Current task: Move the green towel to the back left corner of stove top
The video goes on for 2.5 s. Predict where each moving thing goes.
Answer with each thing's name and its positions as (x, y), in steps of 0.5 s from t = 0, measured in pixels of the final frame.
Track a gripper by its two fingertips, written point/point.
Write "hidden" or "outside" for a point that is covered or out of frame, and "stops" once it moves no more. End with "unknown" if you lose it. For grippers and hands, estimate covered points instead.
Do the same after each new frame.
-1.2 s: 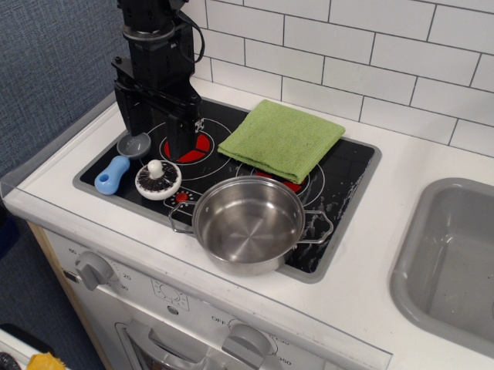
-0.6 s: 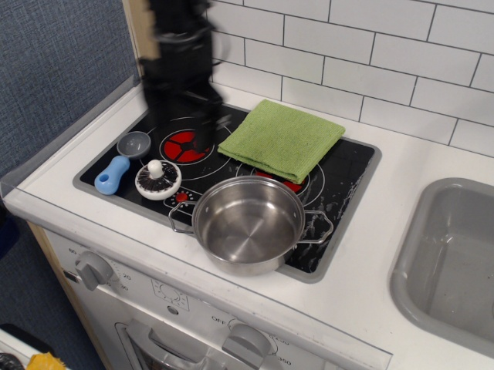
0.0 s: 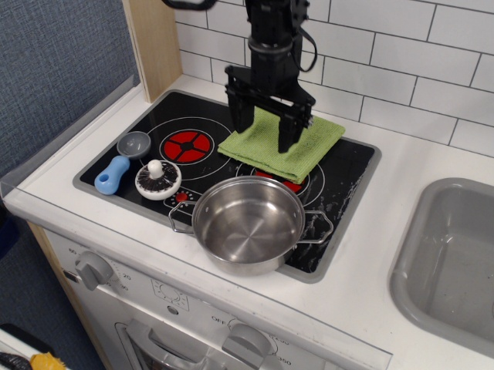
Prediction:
green towel: (282, 140) (278, 138) (259, 128) (187, 117) (182, 119) (179, 121)
black robot gripper: (242, 132)/(284, 152) (241, 141)/(282, 159) (222, 129)/(262, 147) (150, 117)/(189, 132) (146, 100)/(185, 115) (143, 86)/(181, 101)

